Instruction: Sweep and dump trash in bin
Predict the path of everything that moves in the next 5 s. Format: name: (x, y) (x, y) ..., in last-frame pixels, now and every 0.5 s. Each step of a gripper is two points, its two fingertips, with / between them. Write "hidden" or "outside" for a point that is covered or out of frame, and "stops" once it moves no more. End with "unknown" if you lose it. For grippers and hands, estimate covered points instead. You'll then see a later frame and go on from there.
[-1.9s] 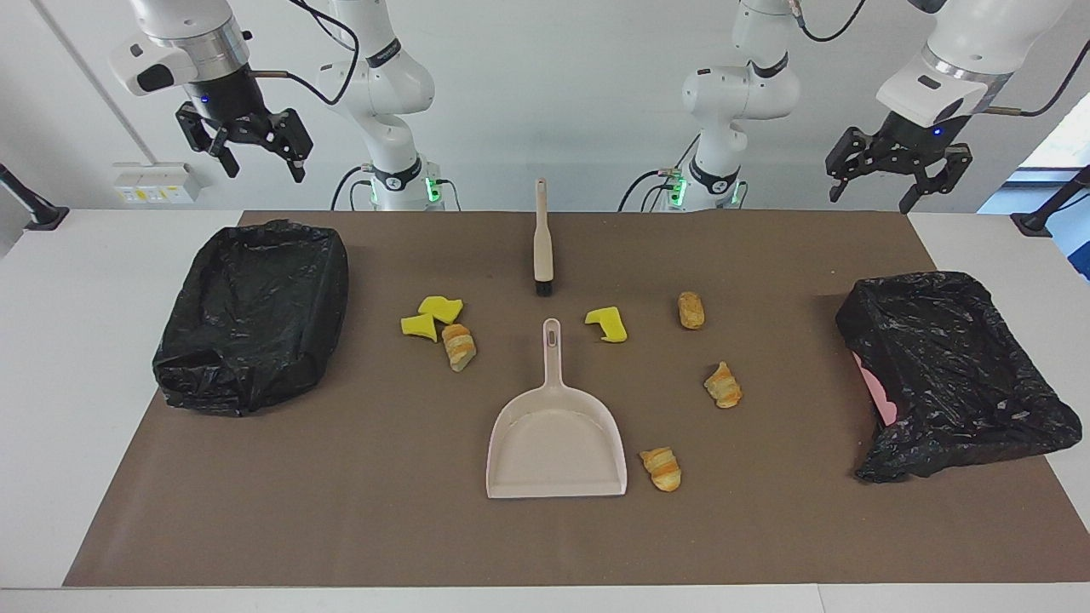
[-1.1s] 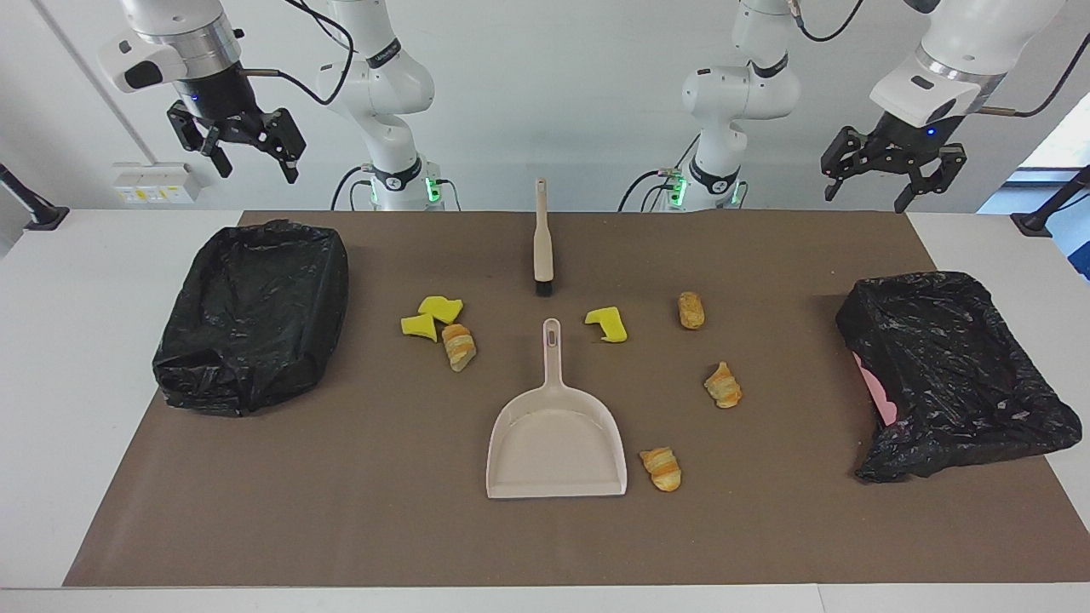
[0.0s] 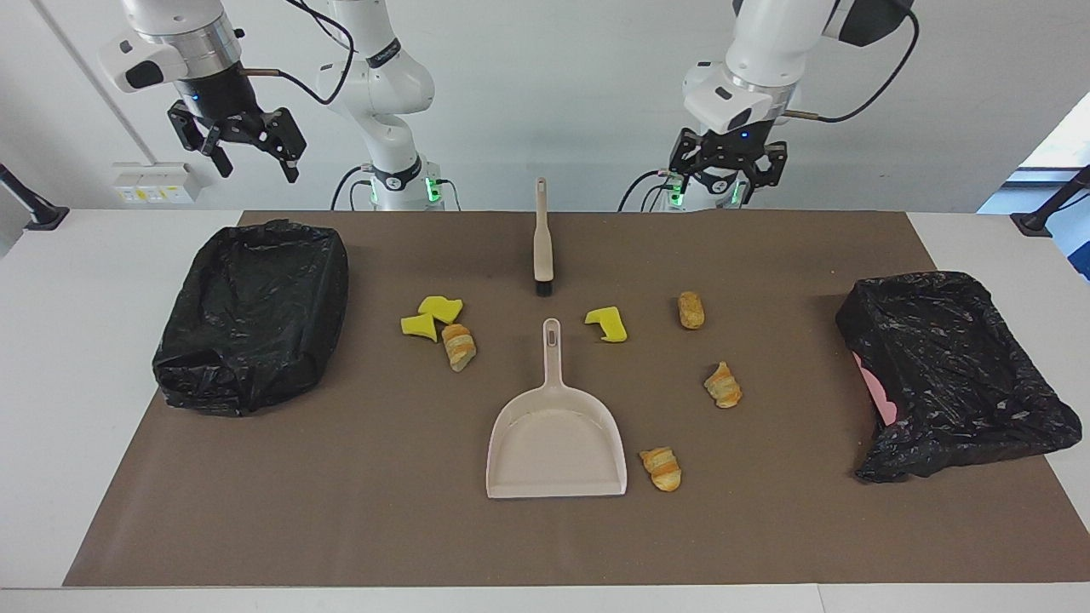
beige hand brush: (543, 243) (543, 243) (543, 243) (543, 243) (543, 243) (543, 243) (539, 245) (564, 257) (637, 296) (704, 318) (768, 339)
robot's left gripper: (684, 192)/(742, 200) (599, 194)/(650, 198) (558, 196)/(603, 201) (528, 213)/(569, 216) (525, 209)/(563, 213) (524, 212)/(559, 216) (534, 216)/(544, 217) (552, 219)/(563, 219) (622, 260)/(635, 259) (715, 290)/(728, 290) (750, 293)/(764, 293)
robot's right gripper: (231, 173)/(292, 178) (232, 174)/(293, 179) (232, 174)/(293, 179) (232, 174)/(292, 179) (233, 174)/(293, 178) (233, 173)/(294, 178) (244, 174)/(304, 178) (263, 173)/(323, 177) (328, 211)/(387, 212) (435, 301)/(487, 307) (501, 336)/(550, 339)

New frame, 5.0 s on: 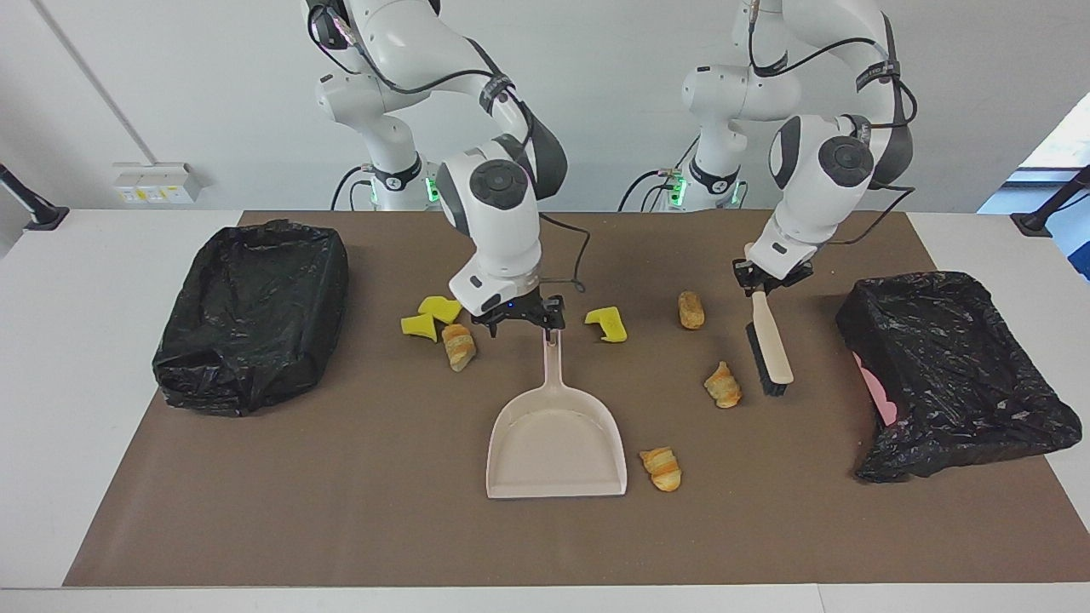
beige hand brush: (768, 339) (769, 340) (769, 345) (765, 351) (743, 349) (691, 335) (685, 310) (706, 289) (718, 284) (704, 296) (678, 305)
beige dustpan: (555, 436) (555, 436) (547, 435) (534, 421) (520, 384) (513, 335) (534, 319) (534, 329) stops
brown bread roll: (690, 310) (690, 310) (690, 310) (690, 310) (690, 310) (690, 310) (690, 310) (690, 310) (690, 310) (683, 311) (657, 315)
small croissant: (722, 387) (722, 387) (722, 387) (722, 387) (709, 383) (663, 366) (648, 360) stops
robot's left gripper: (749, 293)/(763, 293) (753, 293)/(766, 293) (752, 303)/(765, 303) (749, 308)/(762, 308) (737, 307)/(749, 308) (689, 296)/(702, 298) (675, 266)/(688, 267) (685, 248)/(697, 245) (691, 242)/(702, 237) (682, 261)/(693, 257) (653, 269)/(664, 267)
robot's right gripper: (498, 335)/(548, 338) (523, 362)/(572, 364) (530, 361)/(557, 362) (521, 363)/(538, 360) (457, 331)/(470, 320) (441, 309)/(448, 296) (471, 298)/(476, 286) (465, 310)/(470, 297) (466, 305)/(472, 294) (465, 306)/(476, 280) (455, 314)/(470, 280)

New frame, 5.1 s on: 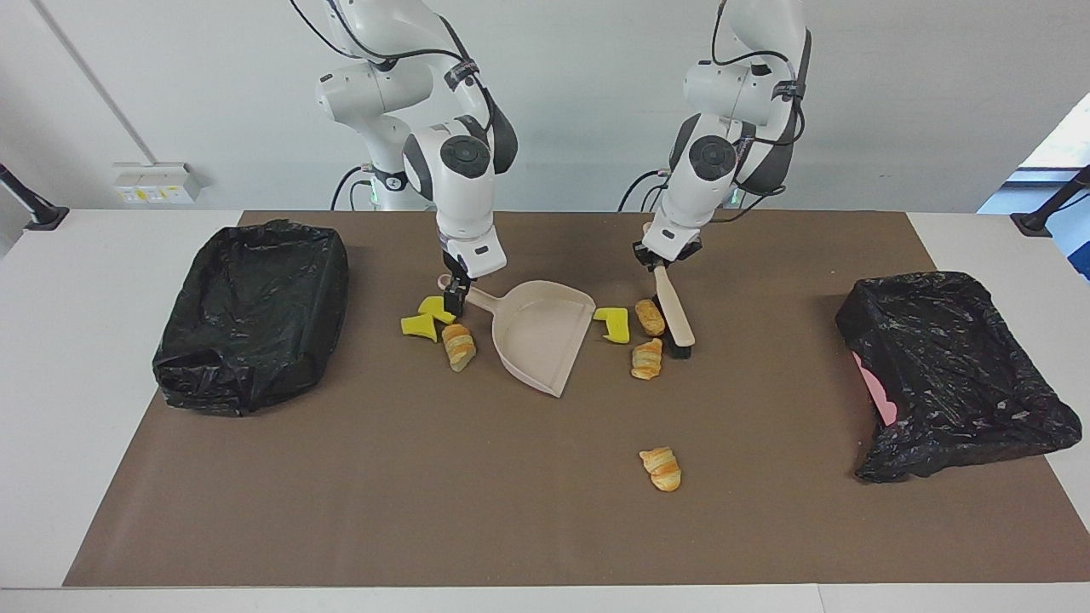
beige hand brush: (671, 306) (668, 308) (668, 308) (648, 305) (600, 291) (590, 298) (649, 352) (707, 415) (738, 462) (726, 476) (704, 465)
yellow sponge piece: (613, 322) (613, 322) (613, 322) (598, 322) (562, 323) (536, 326) stops
brown bread roll: (649, 317) (644, 317) (644, 317) (624, 317) (583, 316) (556, 315) stops
small croissant: (647, 359) (647, 359) (647, 359) (635, 364) (623, 367) stops
robot's left gripper: (650, 269)/(661, 267) (647, 270)/(659, 269) (648, 270)/(659, 269) (640, 268)/(652, 268) (603, 258)/(614, 261) (567, 245)/(579, 249) (639, 306)/(652, 308) (701, 367)/(715, 369) (733, 407)/(748, 410) (737, 427)/(752, 434) (734, 425)/(746, 435)

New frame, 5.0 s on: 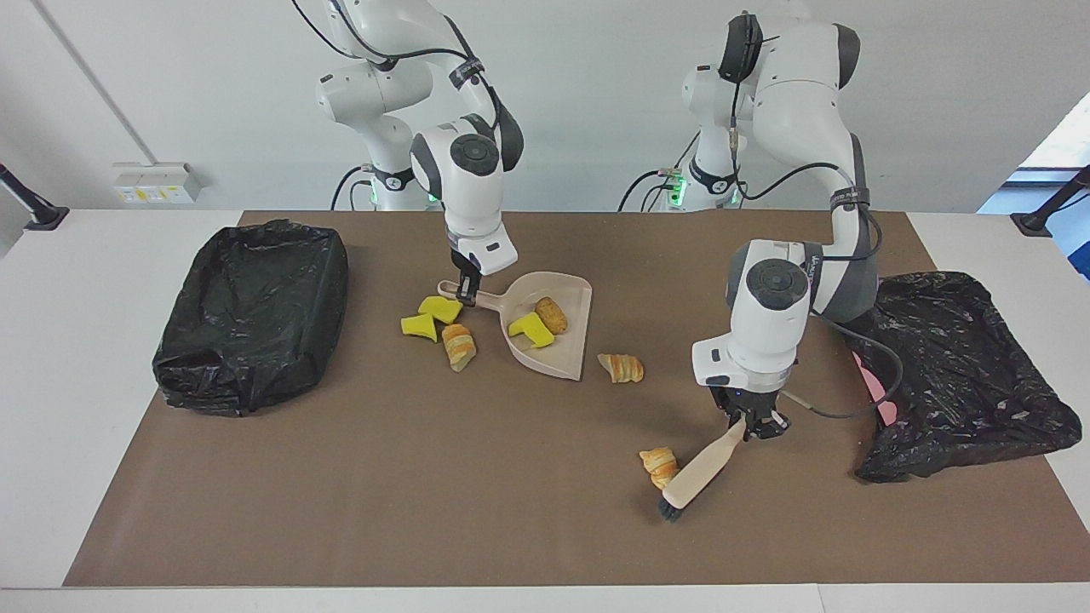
beige hand brush: (705, 467) (673, 425) (664, 382) (628, 339) (598, 324) (613, 312) (626, 299) (586, 279) (573, 272) (599, 273) (609, 275)
beige dustpan: (538, 320) (538, 320) (538, 320) (537, 318) (536, 318) (536, 318) (536, 318) (536, 318) (536, 318) (533, 321) (494, 323)
yellow sponge piece: (531, 329) (531, 329) (531, 329) (530, 327) (527, 321) (526, 320) (526, 320) (521, 321) (526, 338) (523, 345) (475, 347)
brown bread roll: (552, 315) (552, 315) (552, 315) (550, 313) (547, 310) (547, 310) (547, 310) (540, 310) (529, 318) (521, 323) (476, 324)
small croissant: (622, 366) (622, 366) (622, 366) (605, 325) (589, 309) (586, 308) (586, 308) (563, 302) (548, 301) (541, 304) (504, 305)
small croissant: (659, 467) (630, 435) (624, 391) (589, 349) (565, 342) (562, 342) (562, 342) (561, 342) (560, 342) (555, 346) (511, 350)
robot's left gripper: (734, 426)/(746, 435) (709, 398)/(718, 409) (703, 358)/(711, 368) (658, 314)/(666, 323) (618, 289)/(628, 297) (621, 267)/(633, 271) (622, 254)/(634, 255) (577, 240)/(588, 241) (561, 232)/(572, 233) (590, 229)/(602, 229) (597, 231)/(609, 232)
robot's right gripper: (470, 305)/(474, 293) (470, 305)/(474, 293) (470, 305)/(473, 293) (469, 302)/(473, 290) (469, 302)/(473, 290) (469, 302)/(473, 290) (469, 302)/(473, 290) (468, 302)/(472, 290) (468, 302)/(472, 290) (467, 302)/(471, 290) (419, 295)/(426, 282)

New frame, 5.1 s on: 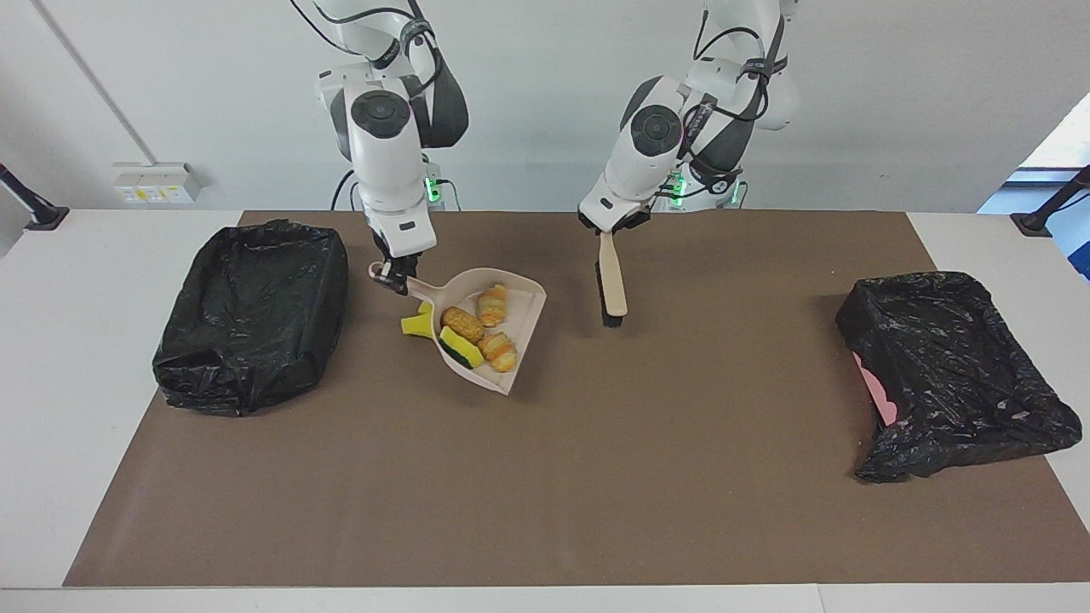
beige hand brush: (610, 276) (586, 242) (576, 228) (572, 228) stops
beige dustpan: (482, 324) (383, 281) (262, 251) (208, 244) (219, 239) (213, 248) (200, 228) (195, 228) (200, 200) (211, 173) (266, 191)
yellow sponge piece: (460, 347) (350, 304) (229, 271) (180, 264) (229, 272) (222, 287) (212, 270) (244, 272) (263, 255) stops
brown bread roll: (462, 324) (362, 280) (243, 249) (191, 240) (238, 247) (276, 278) stops
small croissant: (492, 305) (401, 263) (285, 236) (237, 232) (264, 232) (301, 240) stops
small croissant: (497, 351) (393, 309) (272, 277) (220, 271) (277, 276) (307, 269) stops
robot's left gripper: (597, 232)/(609, 232) (575, 206)/(587, 206) (564, 200)/(575, 199) (559, 202)/(570, 201) (552, 207)/(574, 205) (566, 234)/(610, 234) (642, 242)/(698, 250) (758, 191)/(822, 200) (782, 186)/(847, 194) (808, 193)/(873, 200) (814, 179)/(880, 188)
robot's right gripper: (401, 292)/(408, 279) (295, 241)/(307, 229) (167, 209)/(180, 198) (111, 193)/(124, 182) (125, 207)/(131, 193) (119, 213)/(126, 200) (104, 193)/(111, 178) (101, 210)/(100, 194) (108, 164)/(109, 147) (113, 131)/(116, 115) (161, 136)/(171, 124)

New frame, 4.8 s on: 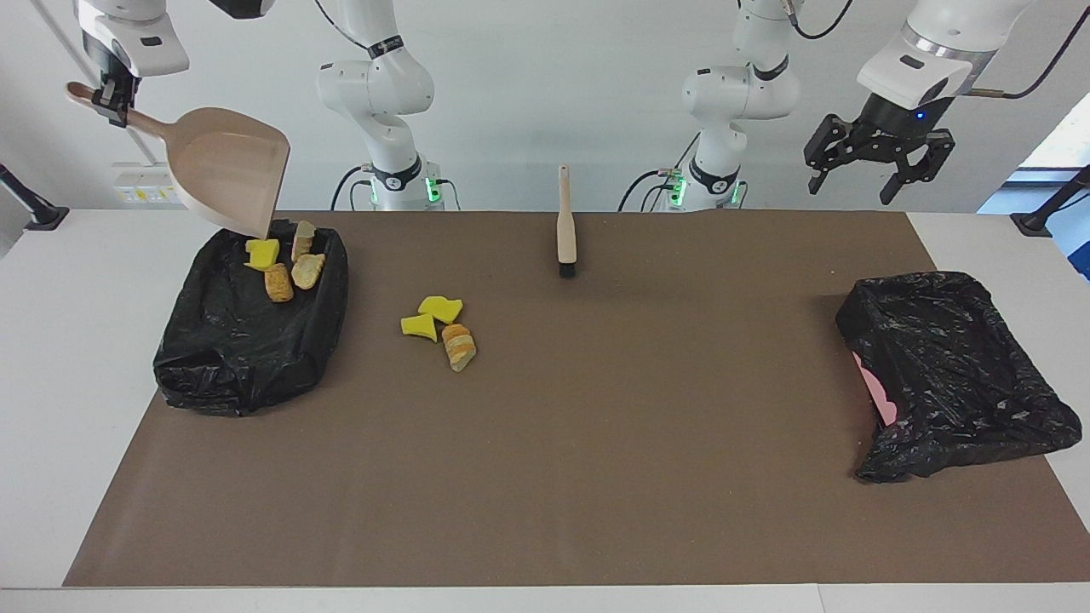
beige dustpan: (220, 167) (318, 218) (405, 295) (482, 350) (547, 391) (590, 416) (599, 419) stops
robot's left gripper: (816, 190)/(883, 198) (815, 177)/(881, 186) (816, 177)/(882, 186) (816, 177)/(882, 186) (816, 177)/(882, 186) (816, 177)/(882, 186) (815, 177)/(882, 186) (820, 175)/(885, 183) (808, 191)/(873, 200) (696, 277)/(754, 289) (614, 329)/(664, 342)
robot's right gripper: (119, 123)/(126, 109) (231, 159)/(245, 149) (354, 220)/(371, 213) (451, 272)/(468, 269) (535, 312)/(552, 312) (580, 336)/(596, 336) (584, 341)/(603, 340) (570, 265)/(619, 262) (560, 187)/(603, 183) (545, 180)/(584, 177) (545, 194)/(583, 190)

